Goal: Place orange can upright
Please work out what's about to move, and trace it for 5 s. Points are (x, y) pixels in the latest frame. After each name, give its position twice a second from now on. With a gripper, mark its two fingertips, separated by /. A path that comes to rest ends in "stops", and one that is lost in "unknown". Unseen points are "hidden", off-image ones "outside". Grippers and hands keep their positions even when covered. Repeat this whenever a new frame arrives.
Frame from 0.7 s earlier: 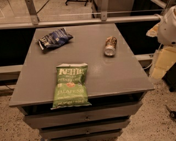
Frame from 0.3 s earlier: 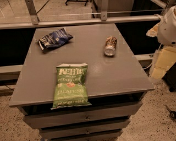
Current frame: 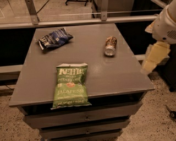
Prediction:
orange can: (111, 46) (111, 46) (111, 46) (111, 46) (111, 46) (111, 46) (111, 46) (111, 46) (112, 45) (111, 39) (109, 30)
robot gripper: (144, 72)/(145, 30) (126, 54)/(138, 26) (110, 46)/(130, 28) (97, 44)/(125, 33) (92, 42)/(123, 35) (92, 42)/(123, 36) (96, 43)/(127, 39) (101, 43)/(123, 40) (105, 43)/(120, 40) (103, 36)/(117, 33) (100, 23)/(111, 20)

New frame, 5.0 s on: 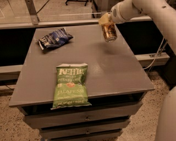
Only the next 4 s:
orange can: (109, 30) (108, 28) (105, 33) (105, 36) (105, 39) (106, 42) (107, 43) stops
robot gripper: (100, 23)/(111, 20) (98, 19)/(107, 16) (96, 24)/(102, 18) (95, 30)/(100, 22) (97, 36)/(100, 26) (98, 40)/(101, 29) (100, 45)/(103, 29) (103, 50)/(109, 27) (109, 51)/(119, 24)

